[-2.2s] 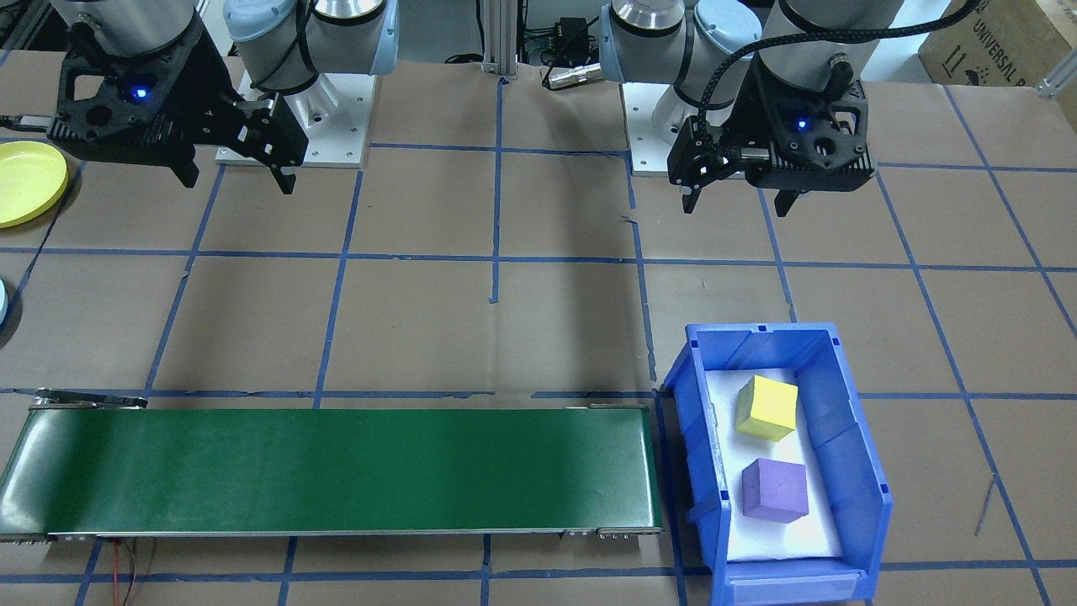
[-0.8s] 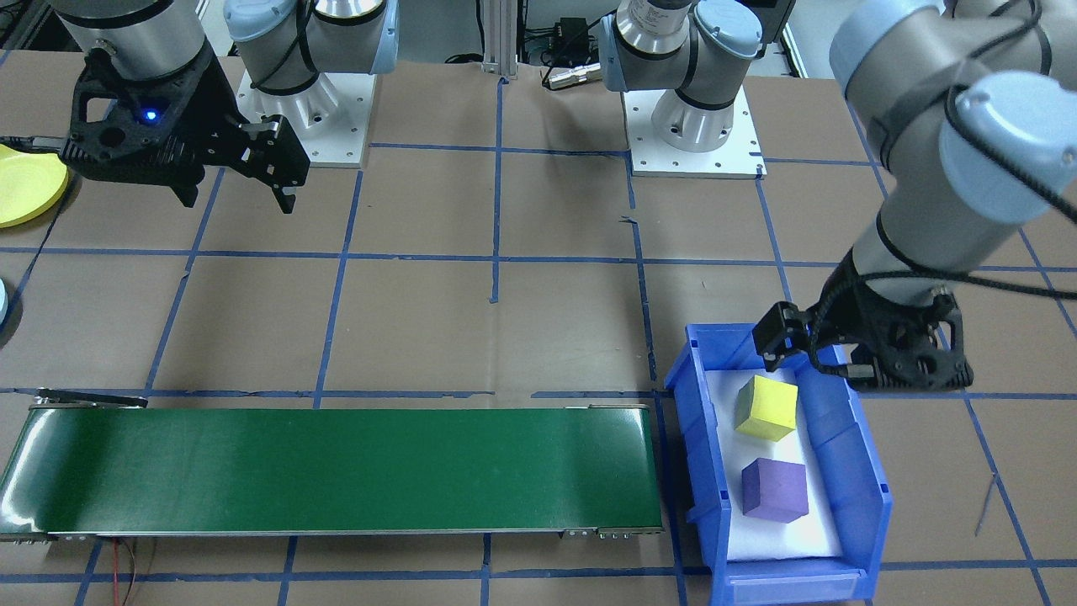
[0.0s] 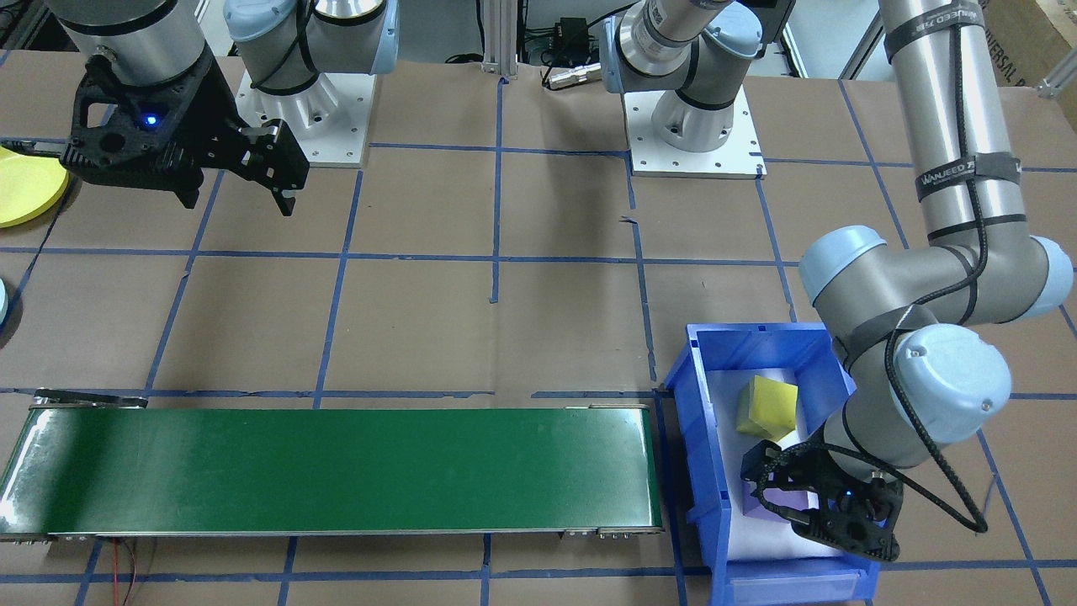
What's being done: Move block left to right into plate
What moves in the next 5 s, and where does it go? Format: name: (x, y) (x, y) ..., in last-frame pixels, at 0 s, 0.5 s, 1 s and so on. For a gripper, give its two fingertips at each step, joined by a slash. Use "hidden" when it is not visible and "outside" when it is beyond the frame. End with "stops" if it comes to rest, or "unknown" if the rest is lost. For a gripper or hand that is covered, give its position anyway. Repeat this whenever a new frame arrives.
purple cube: (774, 490) (774, 492) (786, 480) (753, 471) (675, 473) (597, 476) (554, 476) (525, 476) (498, 476) (471, 476) (443, 476)
right gripper: (749, 481)/(811, 513) (746, 488)/(806, 510) (757, 476)/(817, 492) (725, 461)/(787, 476) (648, 455)/(712, 470) (570, 449)/(637, 463) (653, 393)/(733, 418) (706, 377)/(786, 404) (721, 389)/(790, 412) (735, 401)/(794, 420) (749, 400)/(805, 417)

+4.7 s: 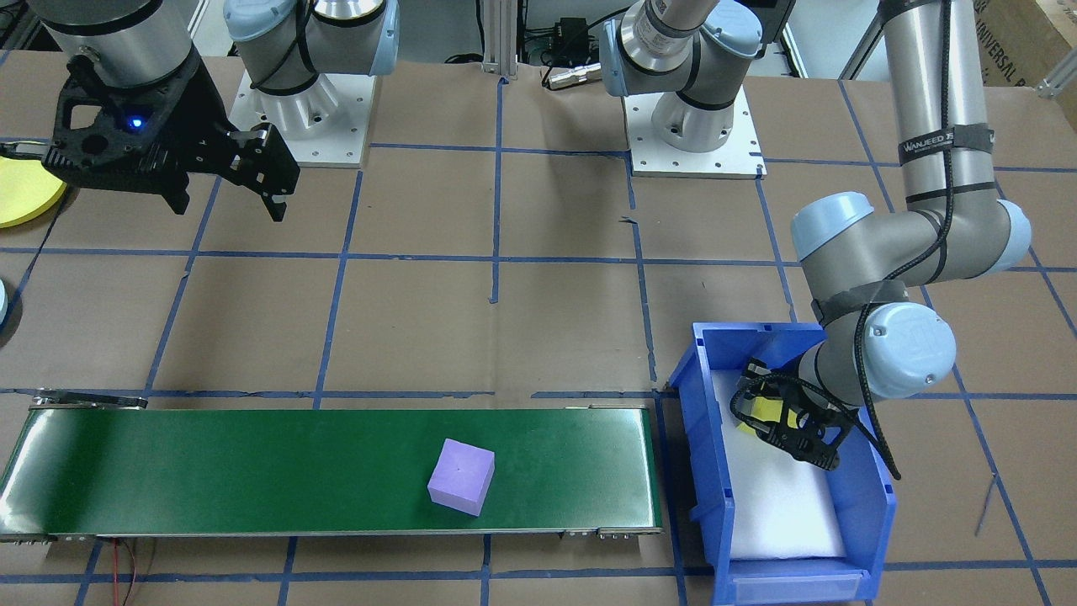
purple cube: (461, 476) (432, 476) (407, 476) (383, 476) (355, 477) (323, 477) (292, 478) (264, 478) (237, 478) (210, 478) (182, 478)
yellow cube: (767, 409) (780, 406) (720, 420) (652, 437) (601, 448) (572, 454) (545, 458) (518, 458) (492, 458) (466, 459) (439, 460)
left gripper: (178, 212)/(278, 221) (178, 212)/(278, 221) (175, 212)/(274, 221) (172, 212)/(270, 221) (149, 229)/(245, 238) (98, 270)/(191, 279) (56, 321)/(145, 331) (43, 411)/(128, 422) (59, 457)/(132, 467) (97, 466)/(151, 476) (122, 467)/(162, 484)
right gripper: (740, 406)/(796, 423) (754, 397)/(810, 413) (693, 411)/(750, 427) (623, 429)/(682, 443) (591, 397)/(658, 411) (613, 294)/(695, 312) (633, 212)/(727, 230) (649, 203)/(741, 212) (662, 204)/(753, 209) (671, 214)/(764, 217) (674, 217)/(766, 221)

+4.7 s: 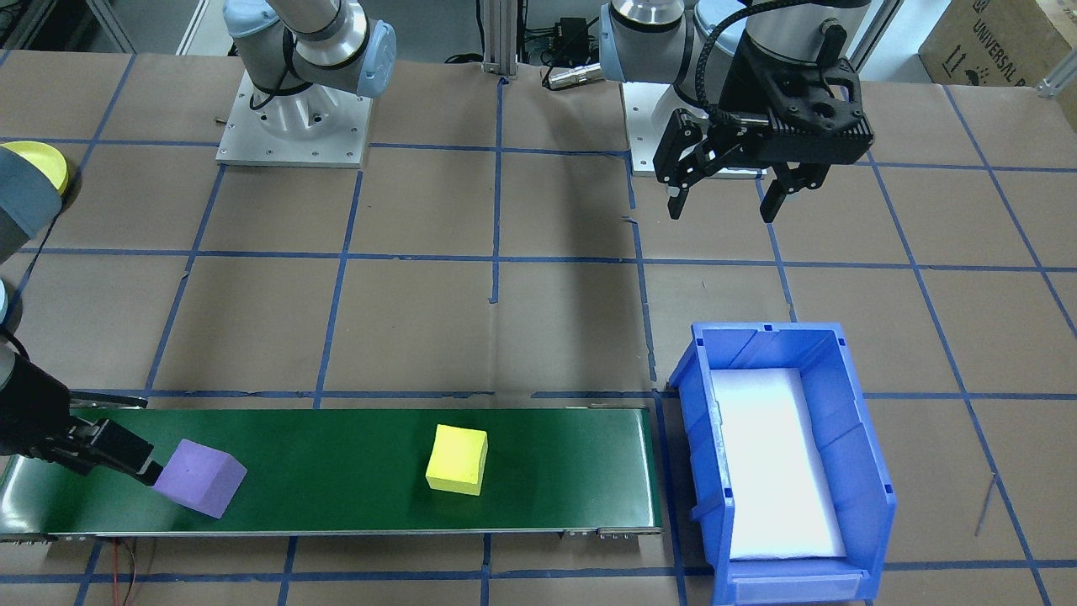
purple cube: (200, 478) (172, 478) (144, 478) hidden hidden hidden hidden hidden hidden hidden hidden
yellow cube: (456, 460) (429, 460) (403, 460) (377, 460) (352, 460) (325, 460) (295, 460) (265, 461) (237, 461) (213, 461) (189, 460)
left gripper: (111, 470)/(158, 480) (129, 465)/(164, 486) (146, 460)/(169, 492) outside outside outside outside outside outside outside outside

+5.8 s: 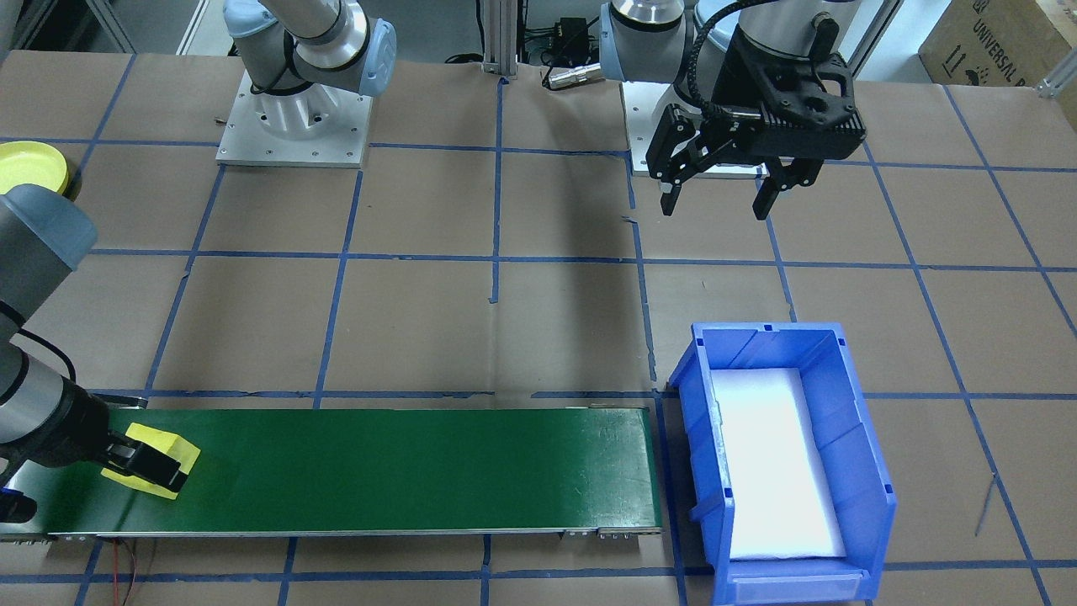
yellow cube: (151, 460) (80, 435) (34, 419) hidden hidden hidden hidden hidden hidden hidden hidden
left gripper: (158, 448)/(178, 486) (87, 415)/(108, 450) (40, 394)/(62, 426) outside outside outside outside outside outside (14, 226)/(63, 239) (86, 219)/(157, 231)

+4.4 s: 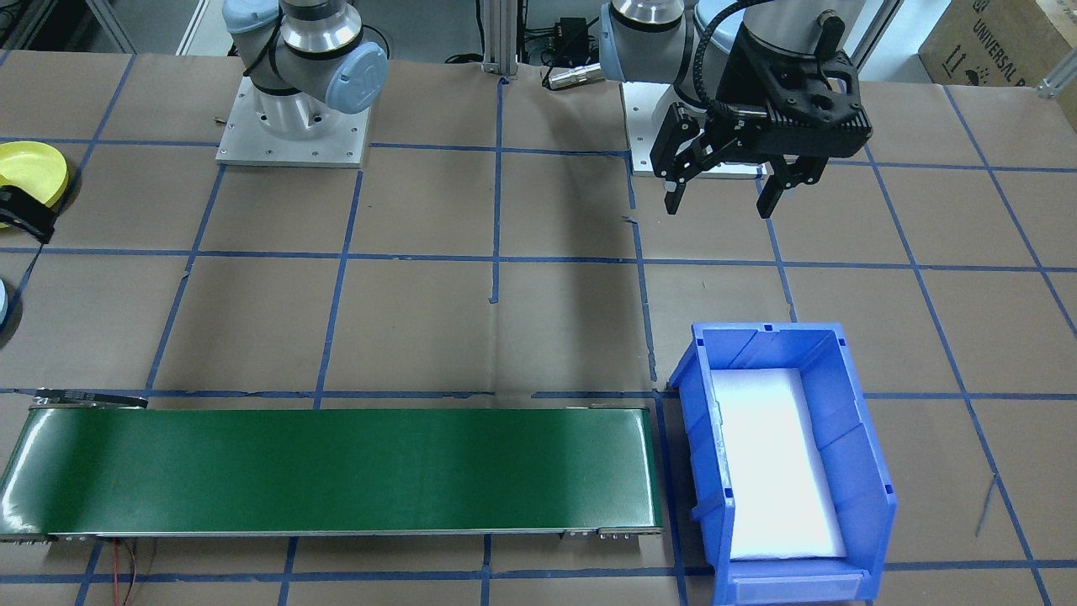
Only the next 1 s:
left gripper: (0, 227)/(45, 241) (73, 220)/(140, 233) (145, 214)/(234, 224)

